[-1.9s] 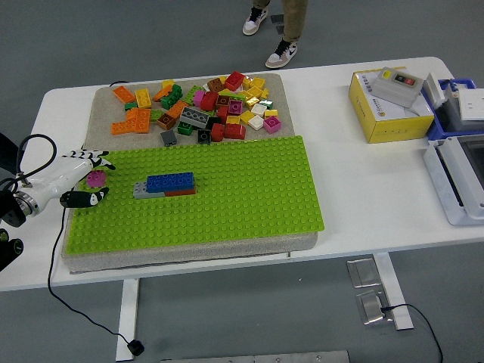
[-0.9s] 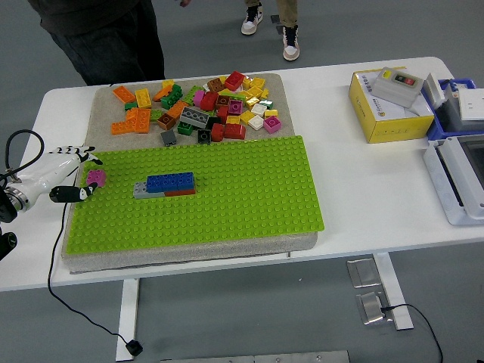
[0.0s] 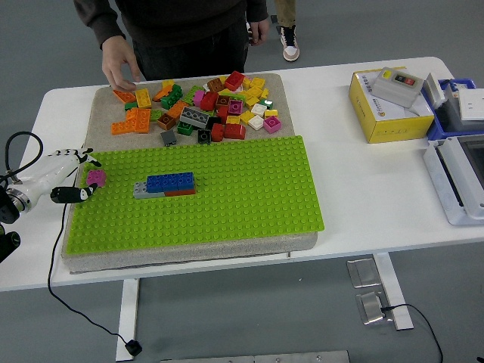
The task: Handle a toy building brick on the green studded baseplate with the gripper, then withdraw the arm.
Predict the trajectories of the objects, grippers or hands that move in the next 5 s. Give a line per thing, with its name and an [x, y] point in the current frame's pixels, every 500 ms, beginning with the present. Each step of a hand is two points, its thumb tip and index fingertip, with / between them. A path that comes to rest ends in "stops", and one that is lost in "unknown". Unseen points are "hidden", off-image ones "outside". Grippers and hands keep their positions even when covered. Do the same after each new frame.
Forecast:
pink square brick: [96, 178] [96, 179] [100, 180] [95, 172] [104, 166] [133, 170] [137, 175] [136, 181] [138, 183] stops
grey rectangular brick: [194, 117] [194, 117] [166, 73] [151, 65] [138, 75] [115, 125] [112, 137] stops
white robot hand: [97, 185]/[101, 166] [95, 186]/[98, 169] [100, 187]/[102, 171] [95, 178]/[97, 162] [105, 173]/[104, 156] [133, 177]/[133, 160] [137, 181]/[138, 165] [136, 187]/[138, 171] [138, 188]/[140, 173] stops
human hand on the left: [139, 80]/[132, 88] [182, 118]/[171, 123] [158, 69]/[169, 84] [155, 57]/[156, 77] [146, 68]/[138, 85] [126, 116]/[112, 134] [122, 129]/[109, 147] stops
human hand on the right: [254, 41]/[256, 45] [270, 41]/[274, 43] [253, 45]/[257, 47] [251, 51]/[255, 53] [252, 52]/[256, 54] [251, 48]/[255, 50] stops

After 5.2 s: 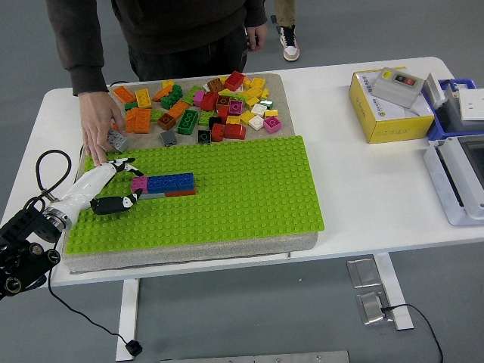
grey rectangular brick: [113, 138] [112, 140] [111, 141] [108, 142] [101, 145] [101, 146] [100, 148] [99, 152] [105, 162] stops
white robot hand: [141, 191]/[143, 175] [142, 192]/[142, 176] [141, 192]/[140, 176] [141, 194]/[138, 176] [139, 195]/[135, 177] [139, 195]/[135, 177] [135, 194]/[132, 175] [130, 194]/[128, 173] [117, 185]/[115, 163] [132, 180]/[128, 168] [144, 185]/[139, 175]
human hand on the left: [123, 131]/[111, 150] [122, 131]/[110, 151] [119, 132]/[109, 151] [115, 133]/[107, 151] [107, 135]/[101, 151] [107, 135]/[101, 152] [106, 138]/[100, 155] [104, 142]/[99, 157] [104, 153]/[98, 166] [57, 66]/[50, 74] outside
human hand on the right: [252, 48]/[256, 50] [251, 48]/[255, 50] [250, 48]/[254, 50] [250, 47]/[253, 49] [248, 45]/[252, 47] [247, 44]/[251, 47] [246, 43]/[250, 46] [245, 41]/[249, 44] [237, 41]/[240, 43] [205, 63]/[213, 68] [76, 67]/[83, 73]

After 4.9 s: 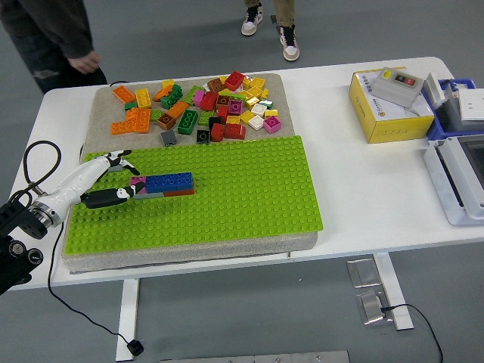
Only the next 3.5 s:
white robot hand: [144, 184]/[139, 174] [143, 189]/[138, 181] [144, 191]/[139, 182] [145, 186]/[139, 179] [137, 173]/[131, 167] [129, 160]/[123, 152] [126, 153]/[121, 143] [126, 155]/[121, 145]

